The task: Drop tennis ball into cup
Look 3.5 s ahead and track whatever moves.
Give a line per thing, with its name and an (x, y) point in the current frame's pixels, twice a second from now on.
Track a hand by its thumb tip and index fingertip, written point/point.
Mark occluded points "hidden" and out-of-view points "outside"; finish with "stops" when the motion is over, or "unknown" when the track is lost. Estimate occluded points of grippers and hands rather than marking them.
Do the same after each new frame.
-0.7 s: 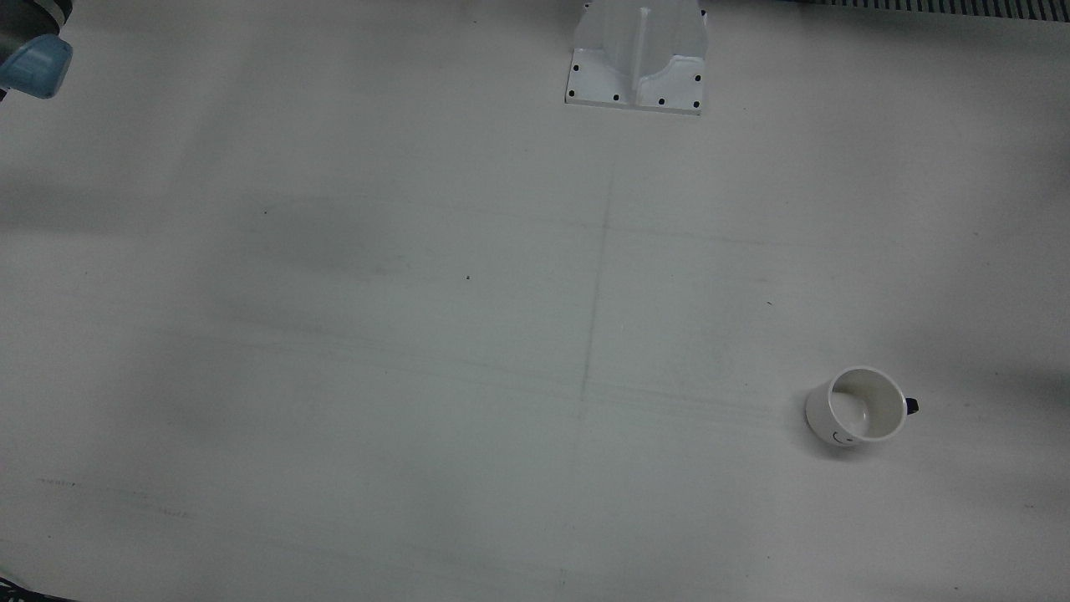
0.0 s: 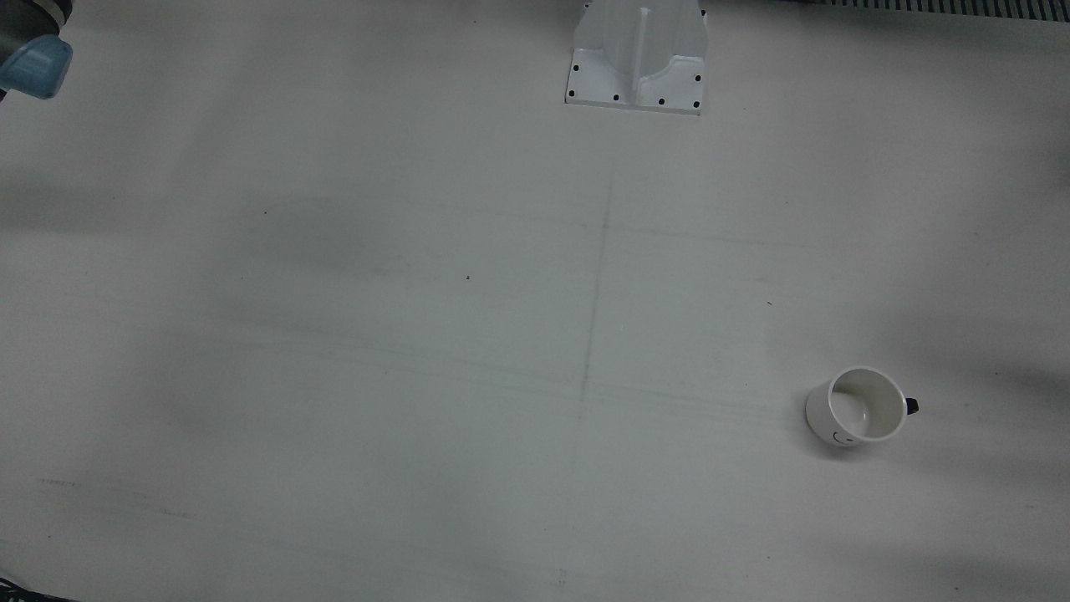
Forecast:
yellow tennis ball: hidden hidden hidden (987, 381) (904, 401) (853, 410) stops
five-fingered robot hand: outside outside outside (973, 315)/(911, 462) (978, 312)/(922, 479) (978, 309)/(933, 492) (973, 309)/(938, 495) outside

